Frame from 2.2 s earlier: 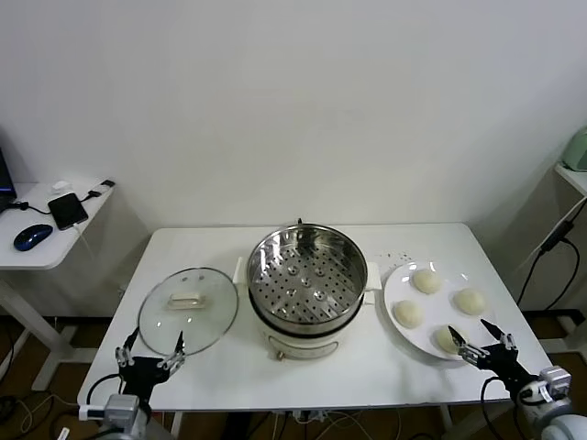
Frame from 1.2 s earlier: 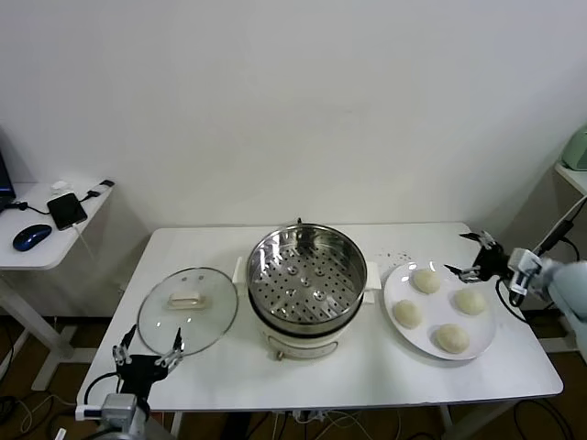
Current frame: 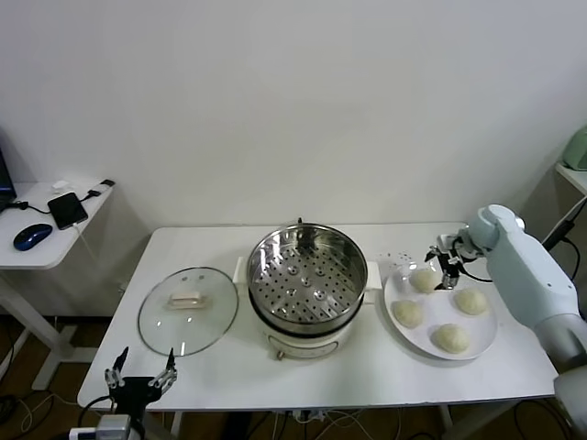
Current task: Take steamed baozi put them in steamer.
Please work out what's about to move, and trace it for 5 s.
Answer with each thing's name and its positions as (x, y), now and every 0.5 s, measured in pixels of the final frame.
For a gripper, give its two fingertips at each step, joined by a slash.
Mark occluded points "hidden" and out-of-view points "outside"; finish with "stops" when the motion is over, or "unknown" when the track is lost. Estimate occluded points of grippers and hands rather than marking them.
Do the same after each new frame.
white baozi: (426, 280) (425, 280) (425, 280) (421, 264) (401, 248) (359, 245) (317, 242) (305, 247) (300, 254) stops
robot's left gripper: (127, 348)/(171, 348) (128, 349)/(172, 350) (129, 350)/(173, 350) (131, 347)/(175, 347) (132, 340)/(176, 340) (127, 340)/(171, 339) (130, 340)/(173, 339) (130, 340)/(173, 339) (132, 341)/(174, 340) (132, 339)/(175, 338) (139, 336)/(181, 335)
robot's right gripper: (426, 265)/(434, 293) (428, 269)/(435, 297) (426, 270)/(431, 295) (426, 262)/(431, 283) (378, 210)/(385, 231) (313, 207)/(331, 225) (299, 238)/(323, 247) (291, 248)/(314, 255) (287, 249)/(318, 259) (303, 227)/(336, 241) (366, 213)/(383, 244)

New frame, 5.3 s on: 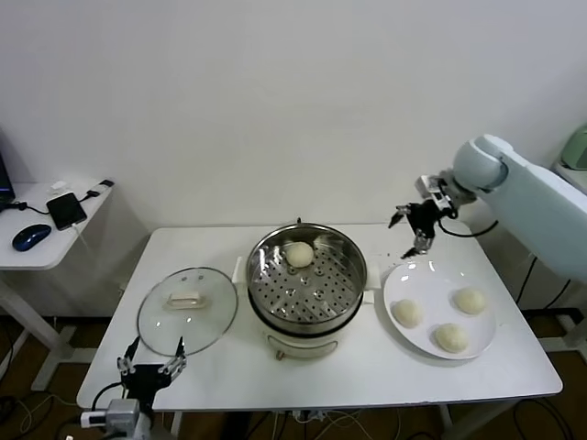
white baozi: (408, 313) (408, 313) (408, 313) (409, 312) (412, 307) (410, 295) (390, 254) (345, 243) (298, 263) (278, 274) (274, 278)
robot's left gripper: (139, 337)/(181, 337) (141, 338)/(183, 338) (139, 341)/(181, 341) (139, 341)/(182, 341) (140, 340)/(183, 340) (144, 335)/(186, 335) (141, 327)/(184, 327) (140, 324)/(182, 324) stops
robot's right gripper: (399, 239)/(409, 270) (405, 282)/(415, 313) (403, 295)/(411, 326) (405, 300)/(413, 331) (407, 305)/(412, 326) (420, 285)/(424, 303) (399, 238)/(404, 257) (333, 242)/(336, 260) (288, 261)/(290, 279) (273, 276)/(275, 294) (277, 261)/(280, 292)

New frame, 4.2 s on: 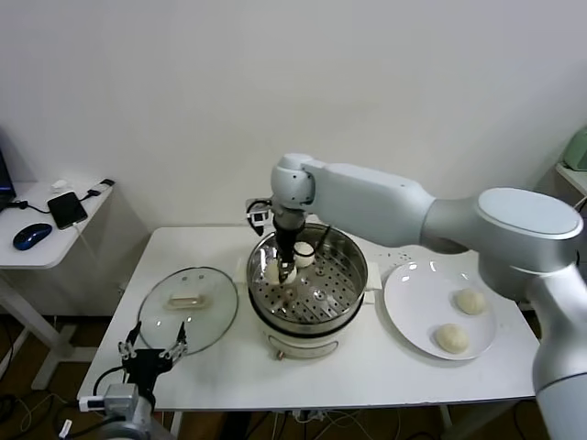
white baozi: (280, 271) (276, 276) (273, 280) stops
white baozi: (451, 338) (451, 338) (451, 338) (451, 338) (451, 338) (451, 338) (451, 338) (451, 338) (450, 338) (427, 314) (388, 275)
robot's left gripper: (140, 322)/(182, 322) (143, 321)/(185, 321) (143, 321)/(185, 321) (143, 324)/(186, 323) (146, 333)/(189, 333) (146, 336)/(188, 337) (147, 338)/(189, 338) (147, 338)/(188, 338) (147, 338)/(188, 338) (148, 336)/(190, 336) (141, 329)/(183, 329)
robot's right gripper: (278, 269)/(281, 286) (272, 273)/(274, 297) (290, 249)/(295, 280) (377, 240)/(388, 272) (429, 286)/(445, 319) (441, 313)/(458, 345) (444, 322)/(461, 354) (445, 324)/(462, 355) (445, 327)/(460, 354) (449, 322)/(458, 341) (411, 252)/(420, 271)

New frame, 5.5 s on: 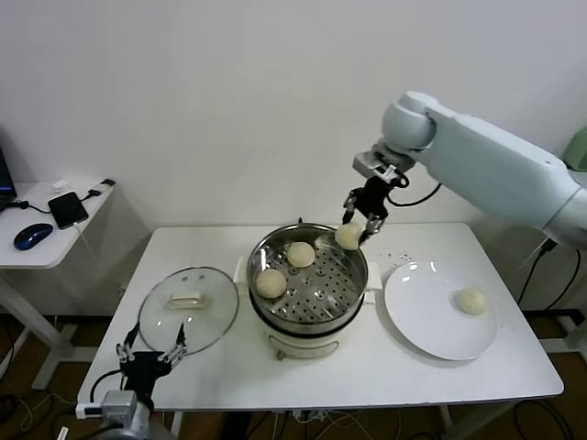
white baozi: (350, 236) (334, 262) (318, 288) (306, 307) stops
robot's left gripper: (139, 323)/(182, 323) (140, 320)/(183, 320) (139, 319)/(182, 319) (140, 318)/(183, 318) (140, 316)/(183, 316) (146, 318)/(187, 314) (150, 325)/(191, 321) (147, 336)/(189, 332) stops
robot's right gripper: (341, 235)/(357, 251) (312, 269)/(334, 274) (294, 298)/(316, 298) (291, 309)/(320, 308) (299, 274)/(336, 284) (376, 231)/(398, 261) (438, 255)/(453, 286) (455, 279)/(467, 309) (463, 284)/(475, 313) (467, 287)/(479, 317) (467, 289)/(477, 317)

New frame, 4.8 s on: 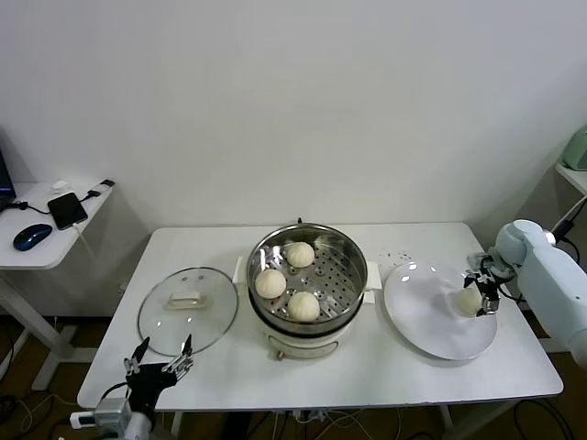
white baozi: (470, 301) (470, 299) (457, 270) (389, 245) (340, 253) (331, 262) (334, 267) stops
robot's left gripper: (148, 338)/(190, 335) (149, 337)/(190, 334) (147, 336)/(188, 334) (143, 332)/(185, 332) (140, 328)/(182, 328) (143, 327)/(184, 326) (145, 324)/(186, 323) (146, 319)/(188, 318) (148, 310)/(189, 308) (144, 300)/(187, 298) (143, 298)/(186, 298)
robot's right gripper: (467, 289)/(478, 318) (468, 291)/(476, 311) (452, 263)/(458, 283) (385, 233)/(390, 254) (334, 247)/(338, 268) (330, 256)/(332, 275) (335, 260)/(338, 281) (337, 248)/(339, 278) (337, 217)/(332, 248) (369, 179)/(347, 205) (427, 211)/(394, 218)

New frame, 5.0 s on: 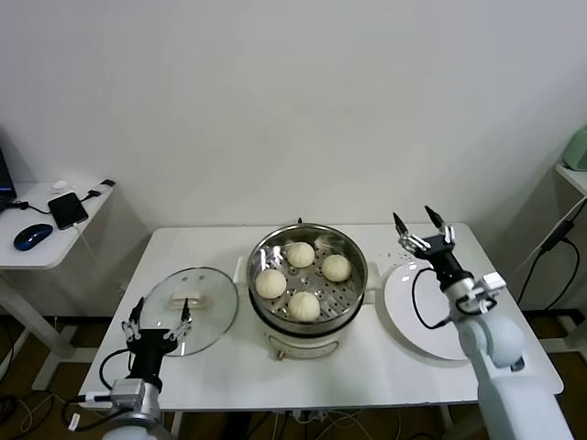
glass lid with white handle: (188, 312) (188, 312) (188, 312) (188, 312) (188, 312) (188, 312) (188, 311) (189, 308) (187, 308) (185, 305) (200, 288)
robot's left gripper: (143, 298)/(186, 298) (146, 285)/(183, 296) (177, 275)/(191, 298) (177, 279)/(184, 302) (173, 279)/(180, 302) (175, 275)/(181, 299) (175, 270)/(182, 292) (177, 265)/(184, 284) (179, 277)/(181, 283) (164, 276)/(166, 278) (137, 255)/(139, 258)
robot's right gripper: (427, 211)/(394, 218) (457, 260)/(424, 257) (473, 265)/(439, 261) (476, 271)/(442, 266) (476, 278)/(441, 272) (476, 281)/(442, 275) (475, 284)/(442, 277) stops

